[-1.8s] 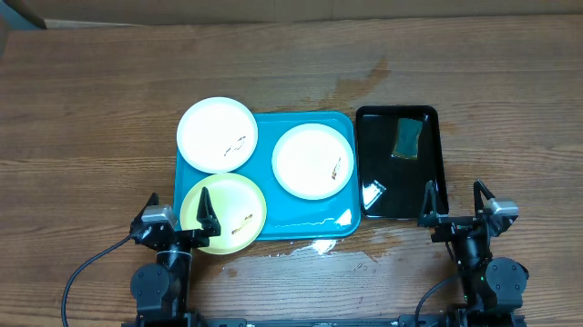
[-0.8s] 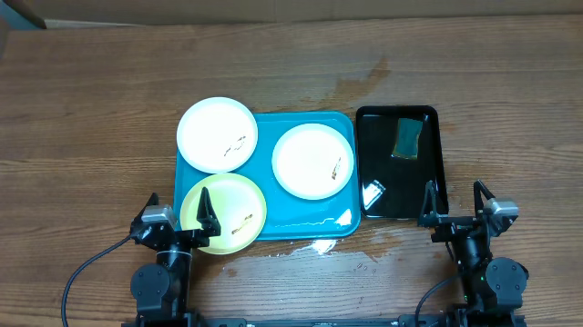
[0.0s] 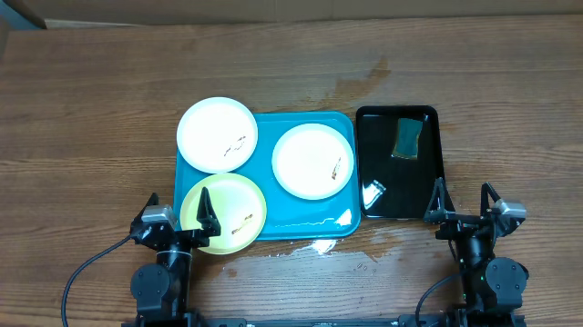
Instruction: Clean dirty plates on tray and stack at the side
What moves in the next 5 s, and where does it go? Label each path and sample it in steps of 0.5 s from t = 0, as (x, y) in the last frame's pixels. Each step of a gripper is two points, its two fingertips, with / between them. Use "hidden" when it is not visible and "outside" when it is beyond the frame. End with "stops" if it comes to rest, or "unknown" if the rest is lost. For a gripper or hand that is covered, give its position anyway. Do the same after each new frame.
robot's left gripper: (158, 195)/(203, 189) (158, 195)/(203, 189) (157, 195)/(203, 189) (157, 195)/(203, 189) (159, 192)/(207, 190) (165, 173)/(215, 172) (229, 125)/(246, 122) (268, 133)/(295, 136) (270, 143)/(295, 146) (274, 151)/(296, 154) (276, 151)/(293, 153)
robot's right gripper: (440, 180)/(483, 185) (436, 182)/(480, 183) (441, 139)/(491, 151) (425, 133)/(471, 146) (424, 130)/(471, 143) (432, 126)/(469, 136) (402, 123)/(439, 130) (393, 127)/(426, 134) (394, 125)/(426, 130) (393, 131)/(421, 136) (398, 134)/(417, 138)

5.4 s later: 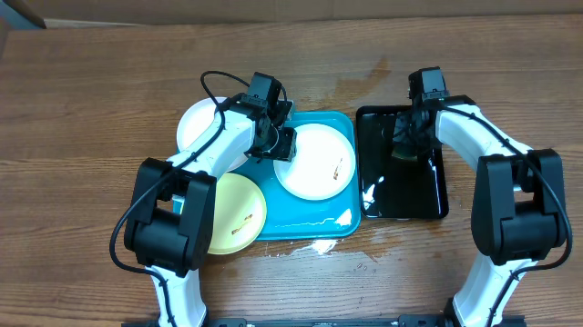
green and yellow sponge: (406, 141) (407, 140) (408, 144) (408, 148) (409, 151) (409, 153) (409, 153) (406, 153) (403, 155) (402, 160) (403, 160)
robot's left gripper: (276, 151)/(293, 153) (276, 151)/(293, 153) (275, 150)/(290, 152) (274, 152)/(289, 154) (273, 154)/(284, 156) (268, 158)/(281, 158) (265, 160)/(285, 160) (267, 158)/(283, 158) (269, 158)/(280, 158) (275, 157)/(287, 157) (276, 158)/(276, 158)
robot's right gripper: (400, 137)/(415, 140) (393, 125)/(418, 130) (395, 136)/(421, 141) (397, 153)/(426, 159) (391, 152)/(426, 158) (392, 145)/(430, 151) (389, 140)/(428, 146) (396, 149)/(417, 153) (395, 153)/(405, 155) (394, 158)/(405, 160) (399, 162)/(401, 163)

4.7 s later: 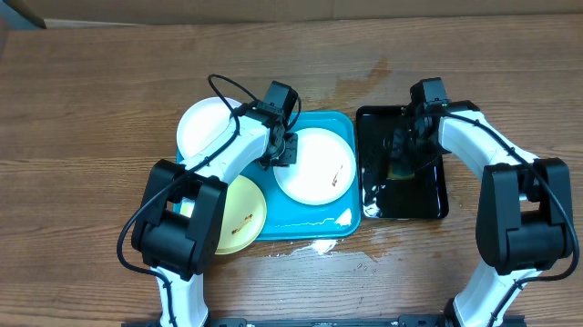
white plate: (315, 166) (312, 159) (306, 153) (308, 153) (310, 154) stops
green and yellow sponge: (402, 161) (404, 160) (407, 154) (388, 154) (361, 158) (330, 164) (325, 166) (321, 169) stops
robot's left gripper: (275, 159)/(283, 159) (272, 156)/(272, 156) (265, 151)/(265, 151) (267, 151)/(267, 151) (269, 152)/(269, 152) (273, 154)/(273, 154) stops
robot's right gripper: (393, 158)/(405, 161) (401, 157)/(401, 157) (405, 149)/(405, 150) (393, 155)/(394, 156) (354, 160)/(354, 160) (321, 161)/(321, 161) (322, 165)/(322, 165) (310, 179)/(324, 169) (318, 189)/(333, 178) (322, 189)/(323, 188) (327, 179)/(327, 179)

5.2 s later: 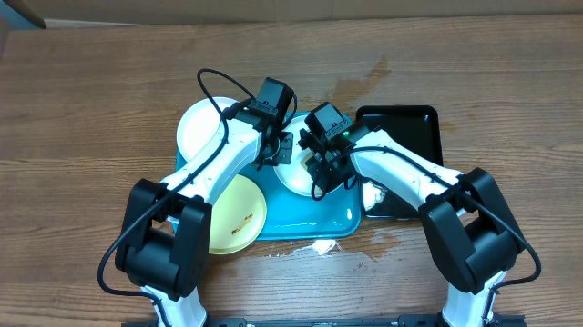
white plate: (310, 156) (310, 160) (311, 164) (311, 164) (311, 163) (311, 162) (311, 162) (312, 162) (312, 162) (312, 171) (313, 172)
green and yellow sponge: (317, 168) (318, 170) (321, 173) (321, 170) (322, 164) (322, 157) (326, 147) (325, 140) (322, 131) (342, 102) (391, 115)
robot's left gripper: (272, 157)/(273, 157) (272, 160)/(272, 160) (272, 164)/(273, 164) (272, 164)/(272, 164) (271, 164)/(271, 164) (272, 165)/(272, 165) stops
robot's right gripper: (327, 178)/(327, 178) (327, 180)/(328, 180) (328, 184)/(328, 184) (325, 180)/(326, 179) (327, 170)/(327, 170) (330, 167)/(330, 166) (337, 159)/(338, 158) (332, 145)/(332, 145) (329, 139)/(330, 139) (346, 109)/(347, 109) (411, 137)/(413, 137)

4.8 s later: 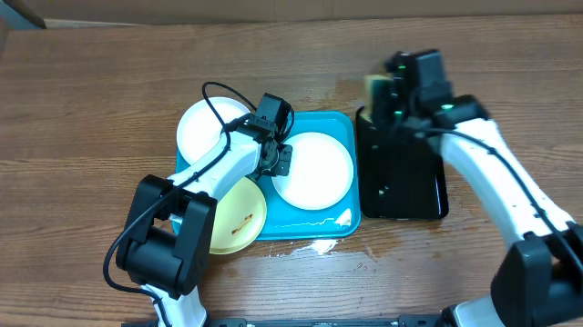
white plate: (312, 171) (313, 174) (316, 171) (313, 154) (326, 139) (345, 133) (363, 128) (379, 121) (404, 117) (390, 105) (391, 109)
green and yellow sponge: (375, 98) (414, 140) (409, 156) (407, 158) (408, 157) (408, 156) (408, 156) (408, 156) hidden hidden hidden
robot's left gripper: (273, 166)/(273, 166) (274, 165)/(274, 165) (278, 160)/(278, 160) (271, 149)/(271, 149) (284, 128)/(284, 128) (309, 124)/(309, 124) (323, 116)/(323, 116) (343, 106)/(343, 106) (367, 112)/(367, 112) (357, 104)/(358, 104) (359, 108)/(359, 109)
robot's right gripper: (382, 112)/(383, 112) (412, 147)/(417, 148) (401, 152)/(423, 157) (392, 150)/(432, 158) (402, 143)/(441, 156) (447, 132)/(483, 154) stops

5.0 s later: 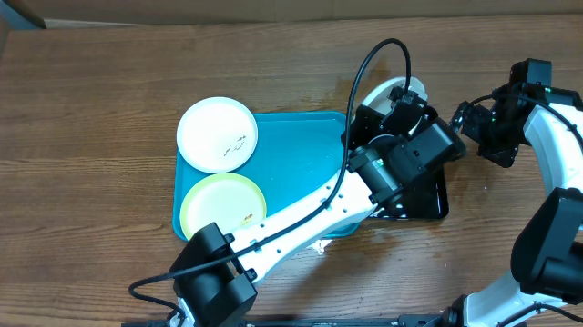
white plate: (391, 109) (344, 118) (215, 106) (127, 116) (122, 148) (127, 150) stops
yellow-green plate: (223, 213) (223, 213) (223, 213) (223, 213) (223, 213) (223, 213) (223, 213) (223, 213) (224, 213) (237, 210) (261, 203)
robot's left gripper: (359, 108)/(359, 109) (311, 111)/(311, 111) (162, 115)/(162, 115) (79, 137)/(79, 137) (76, 169)/(87, 159) (94, 162)/(117, 143) (169, 195)/(192, 183) (180, 200)/(192, 196) (178, 206)/(190, 202) (195, 218)/(199, 217) (236, 209)/(239, 208)

